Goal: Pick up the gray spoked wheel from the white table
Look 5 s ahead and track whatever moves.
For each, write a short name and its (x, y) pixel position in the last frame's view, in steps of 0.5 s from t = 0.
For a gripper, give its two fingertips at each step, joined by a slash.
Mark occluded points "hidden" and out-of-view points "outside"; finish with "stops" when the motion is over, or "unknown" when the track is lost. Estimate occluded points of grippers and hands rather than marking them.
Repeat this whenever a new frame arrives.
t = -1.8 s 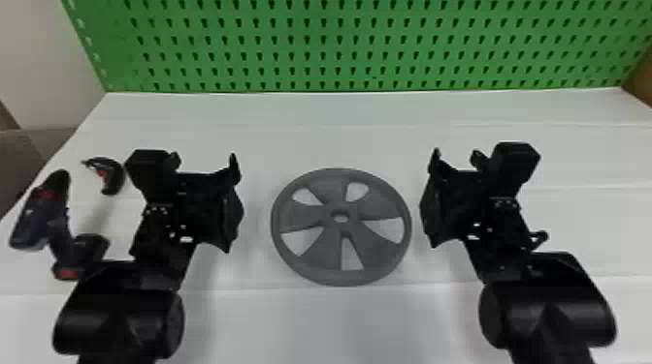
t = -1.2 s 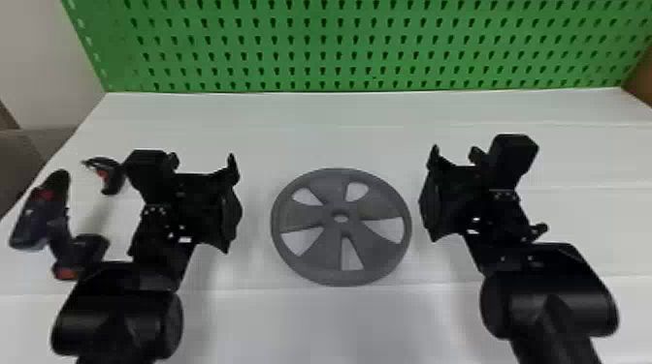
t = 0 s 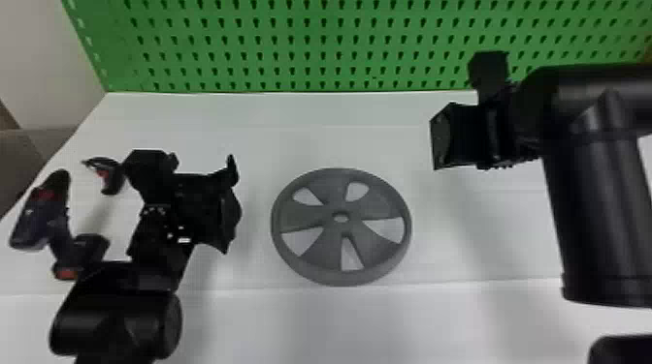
robot's right gripper: (437, 155)/(470, 153) (431, 170)/(462, 170) (430, 179)/(461, 177) (430, 204)/(460, 201) (432, 209)/(462, 207) (430, 212)/(460, 211) (412, 217)/(440, 215) (391, 223)/(419, 219) (389, 226)/(417, 222) (392, 211)/(421, 206) (395, 208)/(424, 200)

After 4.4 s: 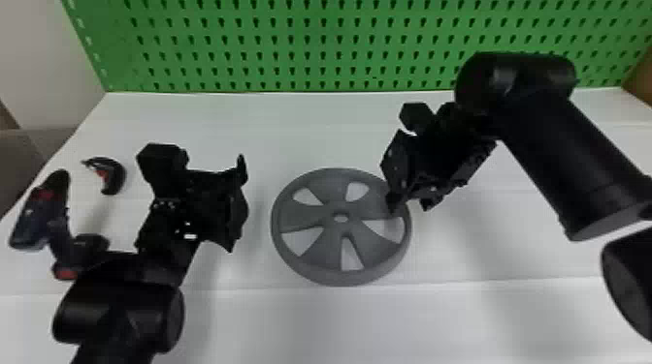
robot's right gripper: (391, 214)/(420, 209) (394, 210)/(423, 202) (377, 202)/(405, 194) (370, 192)/(398, 183) (376, 211)/(406, 205) (383, 216)/(414, 215) (387, 216)/(418, 216) (391, 226)/(423, 227) (391, 232)/(423, 233) (392, 234)/(423, 235) (404, 235)/(412, 236)

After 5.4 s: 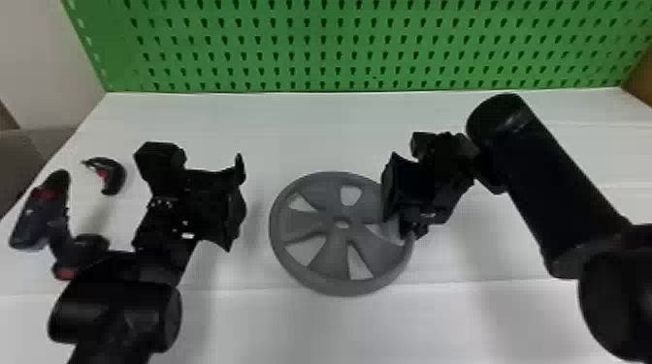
gray spoked wheel: (341, 233) (340, 232) (344, 209) (344, 177) (345, 164) (350, 149) (350, 124) (355, 104) (368, 100) (370, 112) (371, 120)
robot's left gripper: (192, 154)/(244, 159) (193, 154)/(245, 159) (192, 155)/(244, 160) (191, 155)/(243, 160) (191, 154)/(243, 159) (191, 155)/(243, 160) (187, 153)/(240, 158) (179, 146)/(233, 150) (168, 136)/(223, 140) (160, 134)/(217, 136) (158, 135)/(215, 137)
robot's right gripper: (405, 239)/(410, 239) (404, 236)/(410, 236) (408, 215)/(413, 215) (408, 174)/(414, 174) (411, 169)/(416, 169) (416, 164)/(421, 165) (415, 138)/(420, 140) (415, 114)/(419, 115) (431, 101)/(436, 101) (435, 114)/(440, 114) (435, 119)/(440, 119)

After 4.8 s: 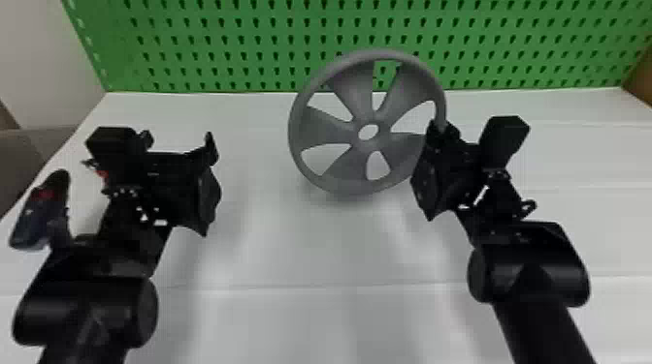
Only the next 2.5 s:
gray spoked wheel: (368, 123) (375, 116) (382, 117) stops
robot's right gripper: (432, 121)/(438, 121) (444, 114)/(450, 113) (446, 116)/(452, 116) (457, 121)/(463, 121) stops

